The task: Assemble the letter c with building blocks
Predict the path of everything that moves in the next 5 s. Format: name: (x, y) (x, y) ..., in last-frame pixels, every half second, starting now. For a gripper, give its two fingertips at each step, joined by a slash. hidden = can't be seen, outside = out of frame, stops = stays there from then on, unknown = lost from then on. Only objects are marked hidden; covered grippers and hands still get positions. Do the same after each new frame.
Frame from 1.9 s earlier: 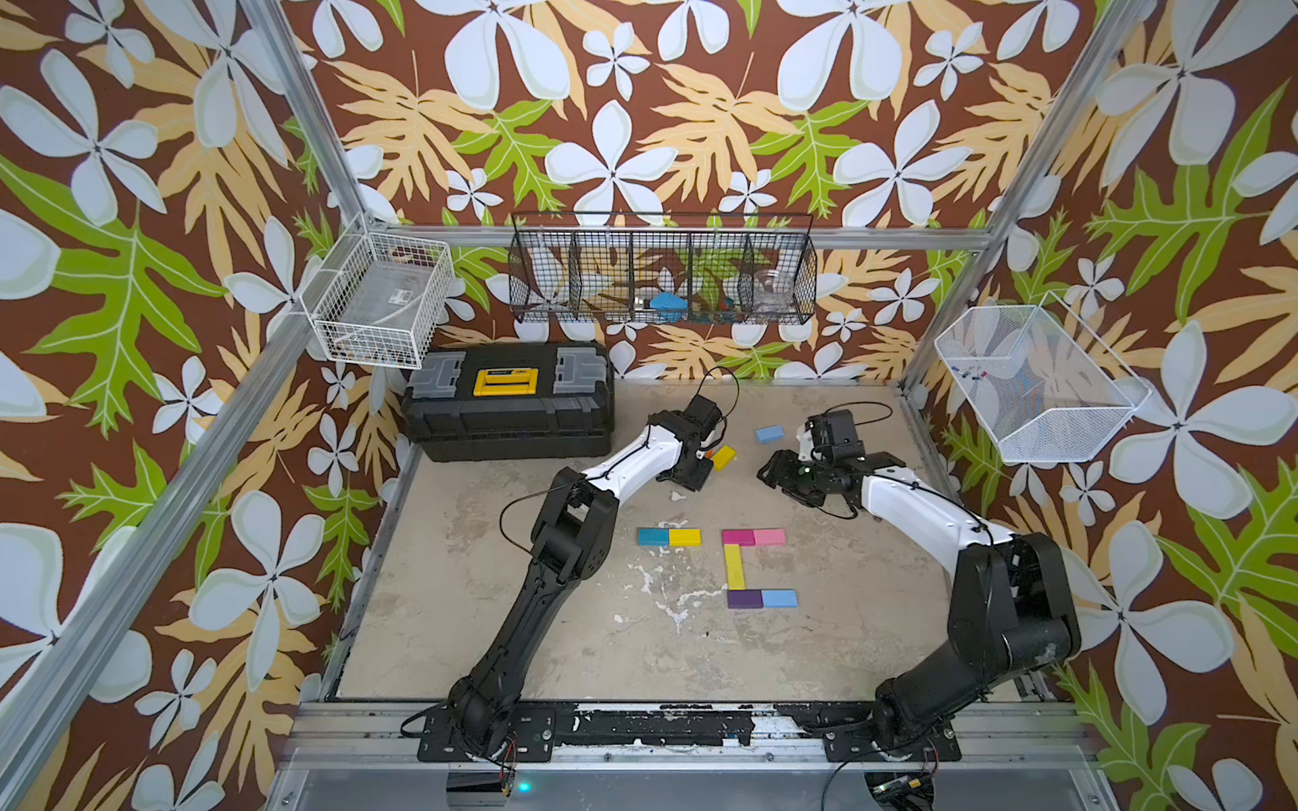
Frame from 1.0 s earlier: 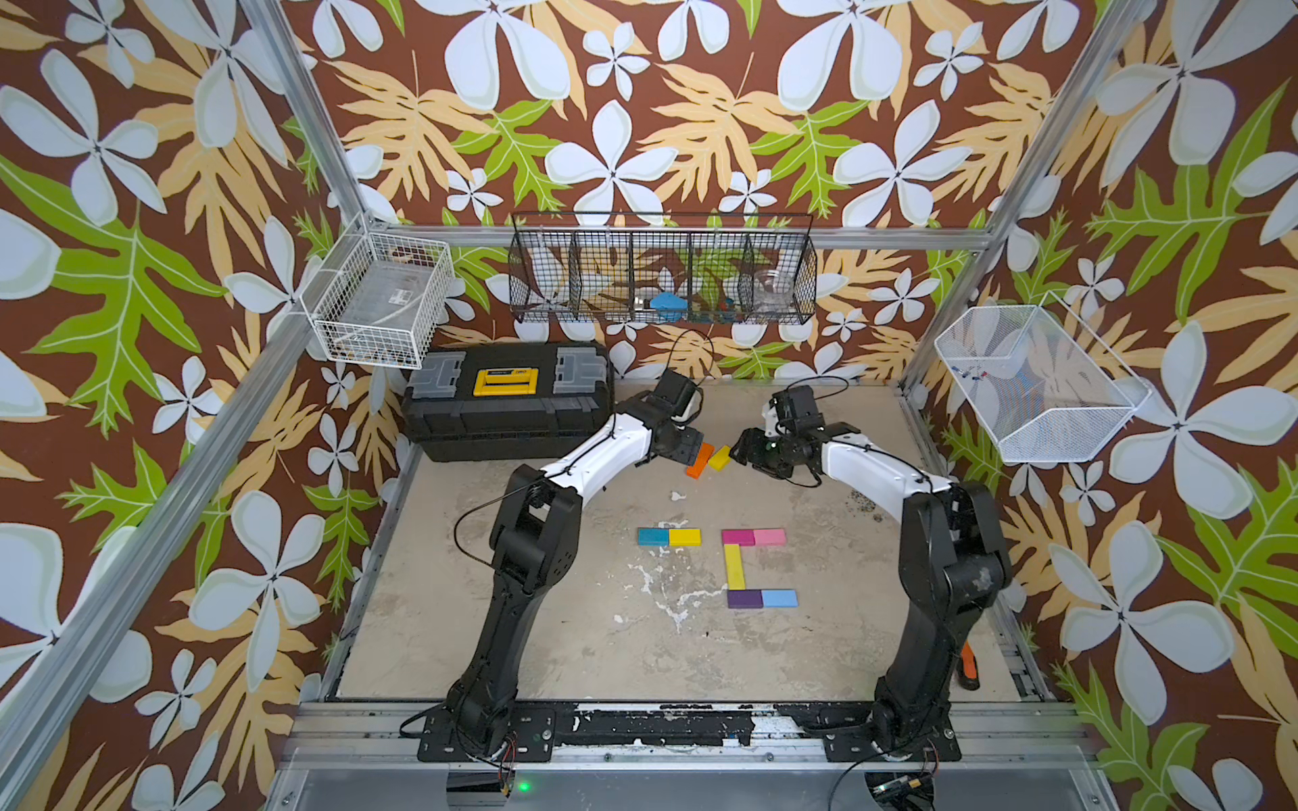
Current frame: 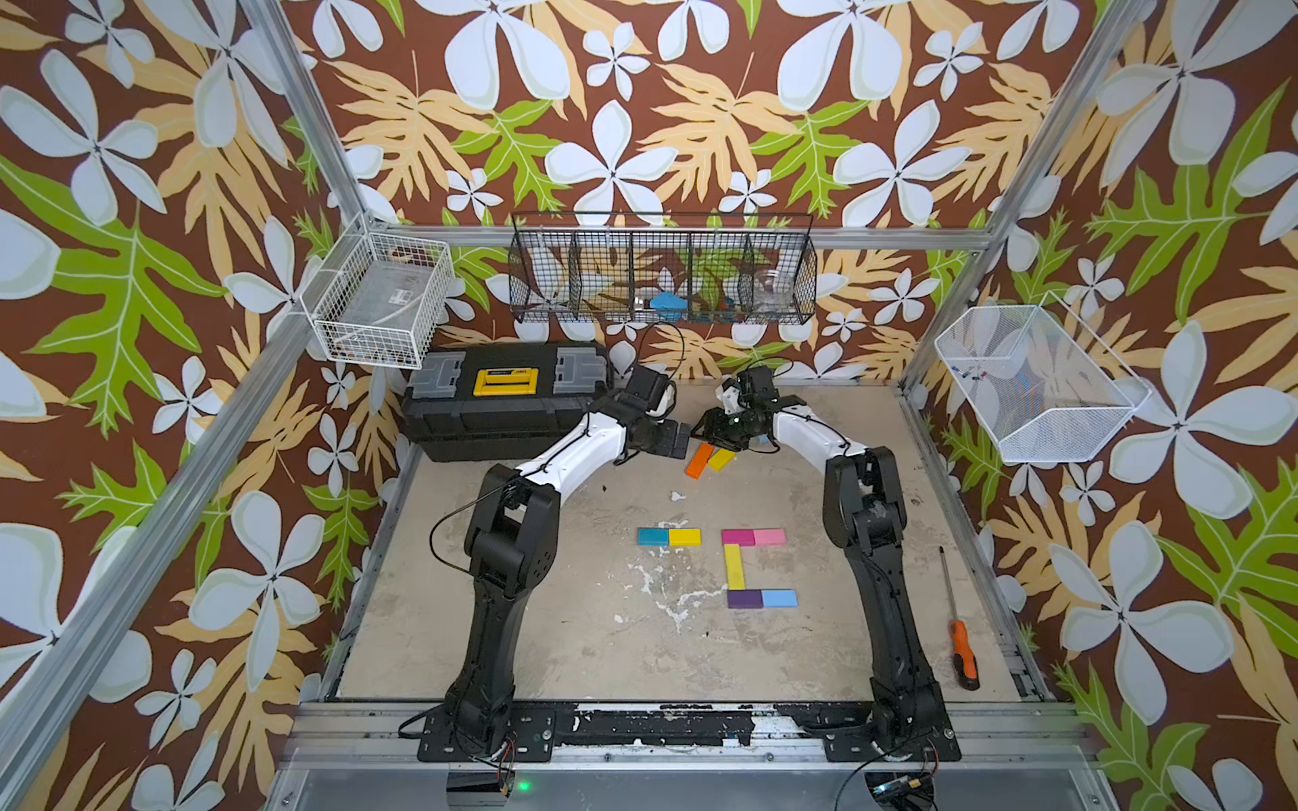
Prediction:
long orange block: (700, 460) (685, 478) (679, 485) (679, 485) (679, 485) (679, 485) (679, 485) hidden (651, 523) hidden hidden
robot's left gripper: (644, 437)/(687, 445) (642, 444)/(684, 453) (640, 463)/(681, 474) (651, 469)/(686, 485) (658, 477)/(689, 492) (663, 486)/(689, 498) (672, 492)/(682, 497) (673, 471)/(687, 475) (647, 535)/(662, 534) (641, 580)/(656, 578) (638, 590)/(653, 589)
robot's right gripper: (690, 433)/(706, 440) (679, 452)/(694, 458) (684, 447)/(702, 454) (707, 435)/(725, 445) (719, 450)/(738, 460) (723, 456)/(743, 466) (728, 462)/(748, 473) (737, 475)/(757, 484) (727, 508)/(749, 514) (709, 514)/(731, 519) (709, 513)/(732, 518)

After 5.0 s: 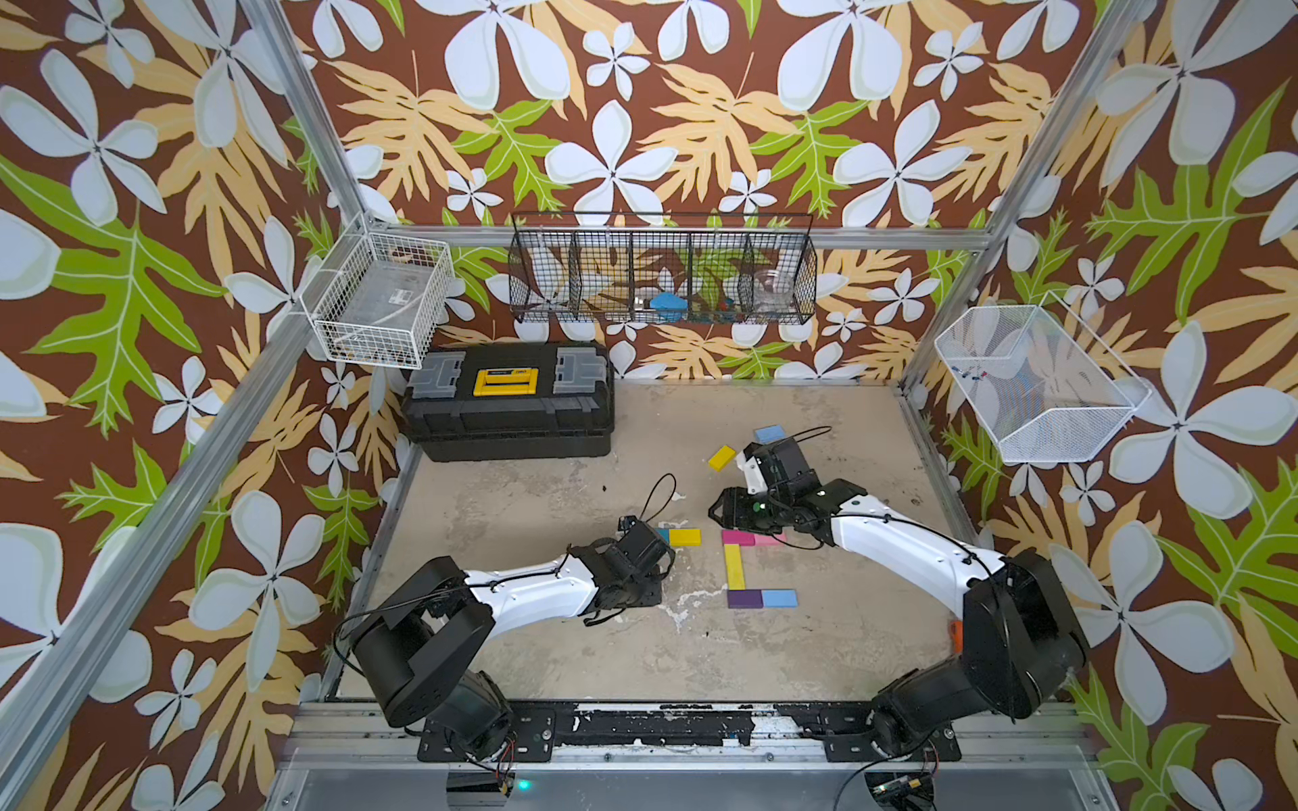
robot's left gripper: (638, 590)/(653, 589) (642, 586)/(659, 585) (640, 584)/(661, 583) (637, 579)/(658, 578) (635, 577)/(656, 577) (632, 574)/(653, 574) (622, 546)/(674, 546) (624, 583)/(674, 583) (645, 599)/(692, 596) stops
robot's right gripper: (709, 513)/(732, 518) (710, 517)/(733, 521) (710, 516)/(733, 521) (710, 515)/(733, 519) (710, 515)/(733, 520) (710, 516)/(733, 520) (712, 516)/(735, 521) (737, 521)/(761, 526) (745, 515)/(768, 520) stops

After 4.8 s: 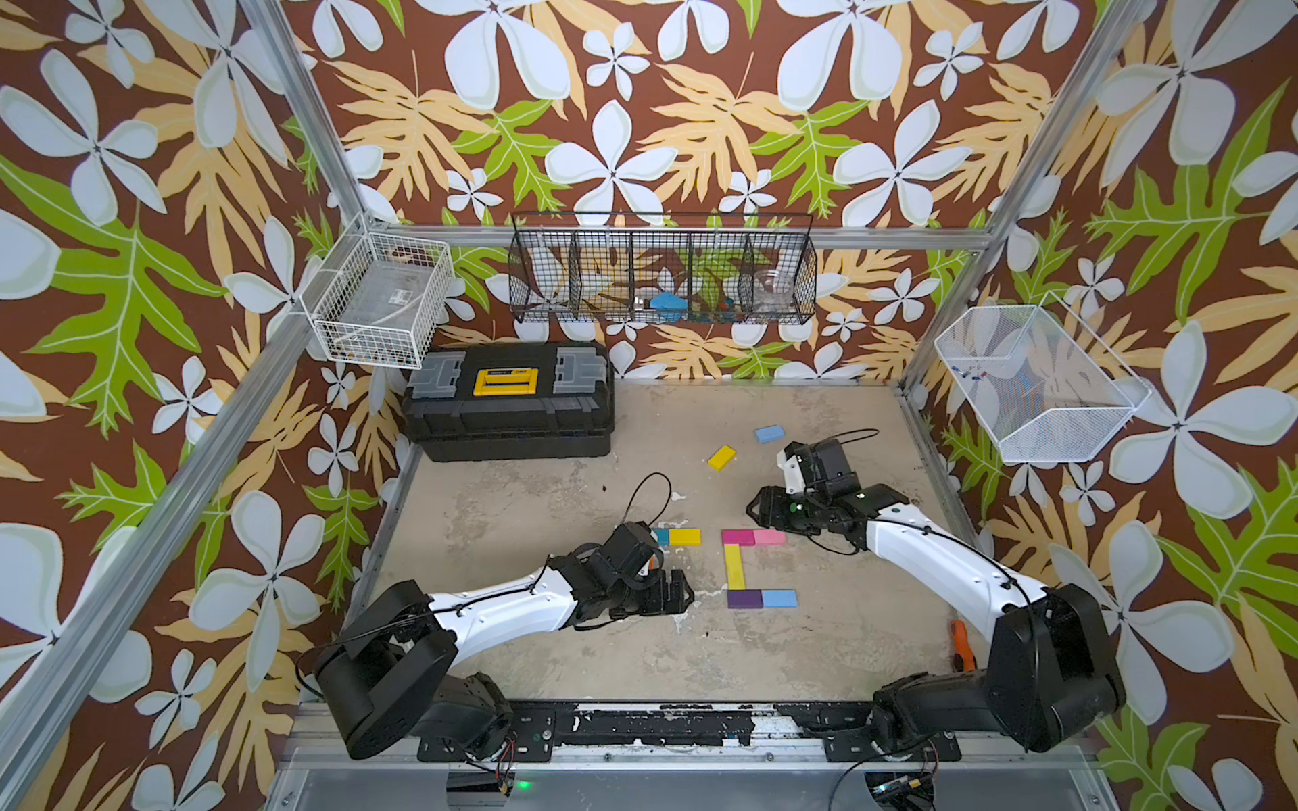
robot's left gripper: (646, 604)/(692, 599) (646, 608)/(692, 603) (648, 605)/(694, 600) (646, 601)/(692, 597) (646, 601)/(692, 596) (647, 599)/(693, 595) (642, 564)/(687, 557) (604, 538)/(647, 525) (591, 519)/(633, 505) stops
robot's right gripper: (747, 510)/(771, 516) (747, 508)/(771, 514) (748, 507)/(773, 513) (749, 507)/(773, 513) (749, 508)/(773, 514) (748, 509)/(773, 515) (746, 495)/(770, 501) (736, 463)/(761, 471) (717, 444)/(743, 451) (712, 454)/(736, 459) (716, 460)/(727, 463)

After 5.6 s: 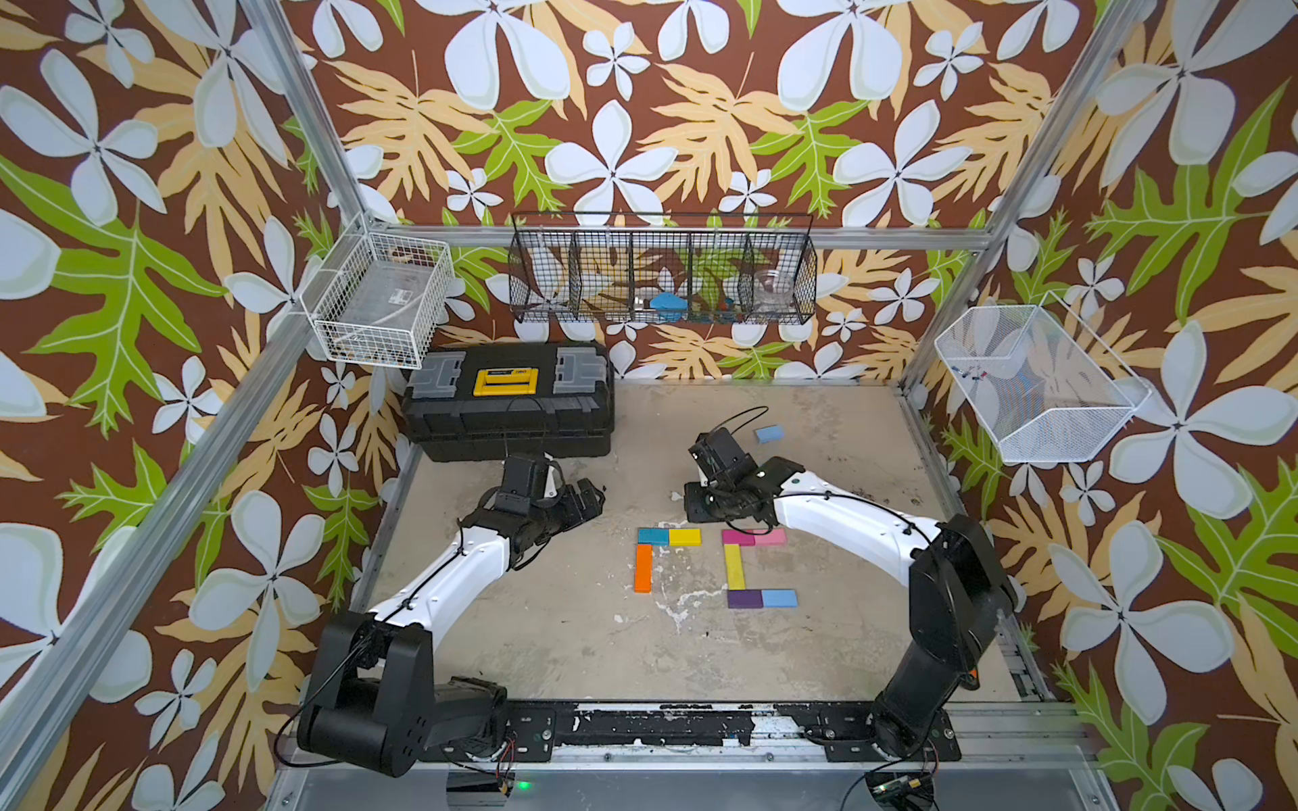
robot's right gripper: (687, 507)/(700, 506) (657, 596)/(667, 586) (655, 624)/(664, 611) (655, 627)/(667, 607) (666, 631)/(680, 608) (667, 638)/(679, 619) (663, 634)/(671, 620) (660, 629)/(670, 610) (663, 621)/(675, 601) (651, 618)/(666, 595) (646, 616)/(662, 592)

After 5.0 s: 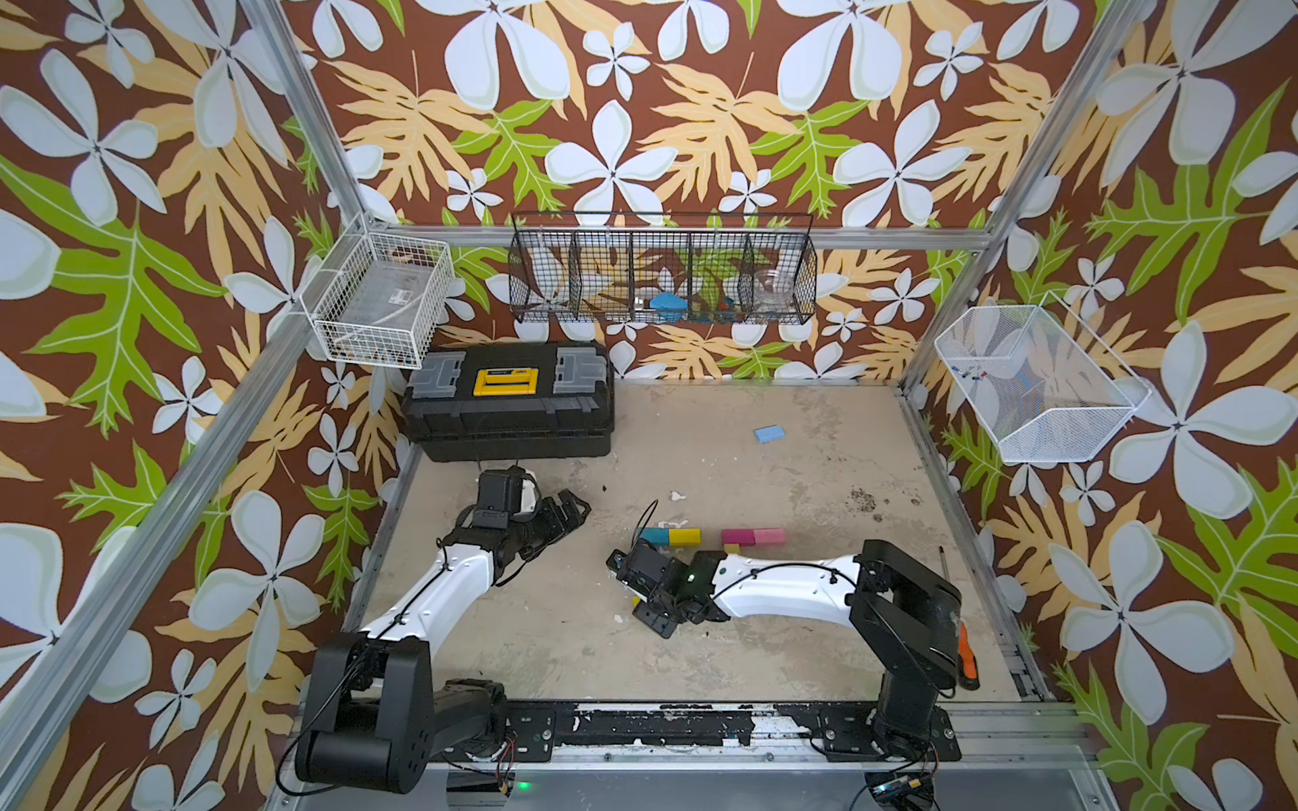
robot's left gripper: (554, 534)/(589, 508) (554, 535)/(589, 510) (558, 551)/(591, 526) (572, 568)/(605, 543) (589, 587)/(625, 566) (613, 600)/(647, 579) (624, 604)/(657, 584) (629, 603)/(661, 583) (631, 601)/(663, 581) (633, 600)/(665, 580) (618, 560)/(651, 541)
robot's right gripper: (646, 616)/(662, 592) (643, 617)/(660, 593) (652, 603)/(672, 586) (673, 574)/(695, 562) (679, 604)/(701, 595) (673, 611)/(694, 604) (670, 617)/(691, 612) (671, 618)/(692, 613) (671, 618)/(692, 613) (673, 617)/(693, 612) (663, 604)/(685, 592)

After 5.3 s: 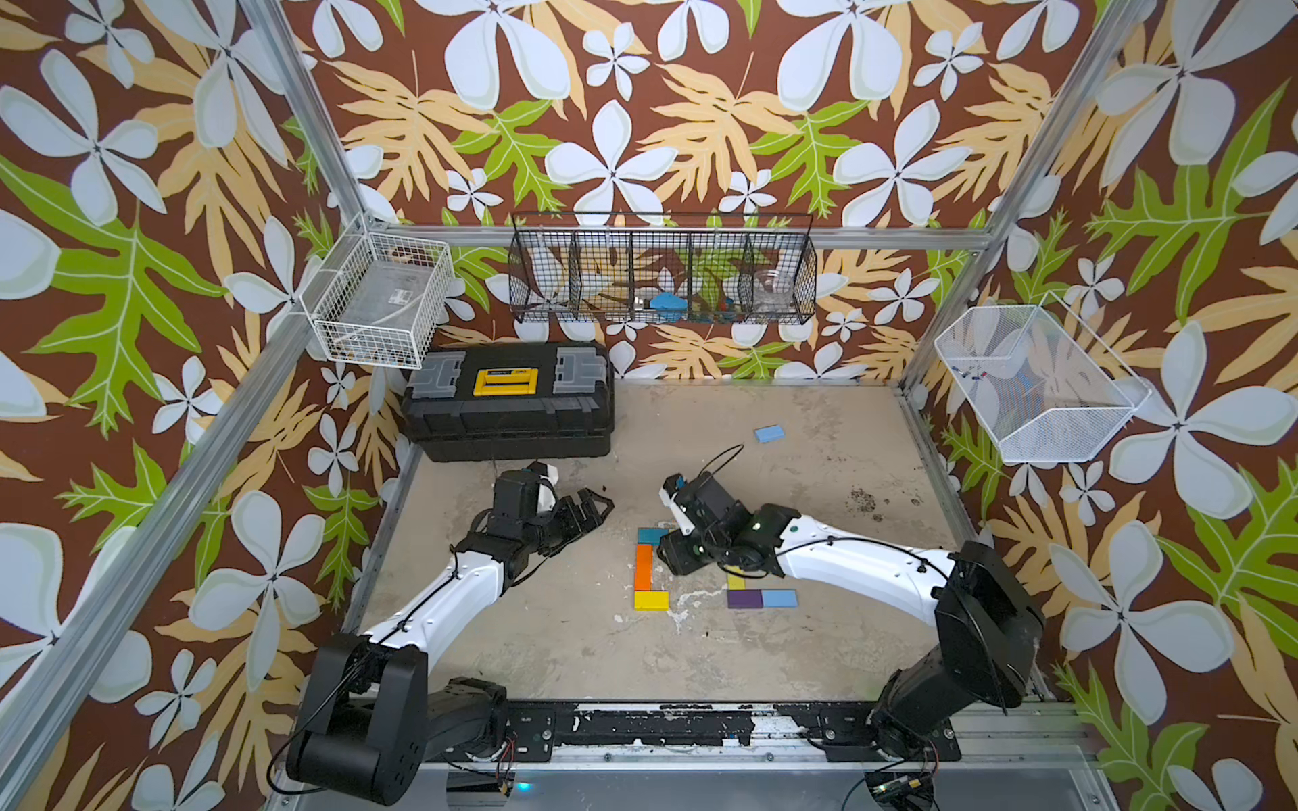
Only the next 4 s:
robot's left gripper: (580, 527)/(613, 505) (580, 530)/(613, 508) (592, 529)/(622, 505) (598, 532)/(626, 508) (598, 534)/(625, 509) (589, 544)/(619, 521) (586, 551)/(616, 529) stops
robot's right gripper: (659, 553)/(683, 543) (731, 441)/(762, 447) (752, 429)/(793, 430) (755, 433)/(790, 433) (754, 428)/(778, 429) (712, 509)/(738, 504) (682, 591)/(709, 584) (677, 602)/(705, 595) (675, 601)/(703, 595)

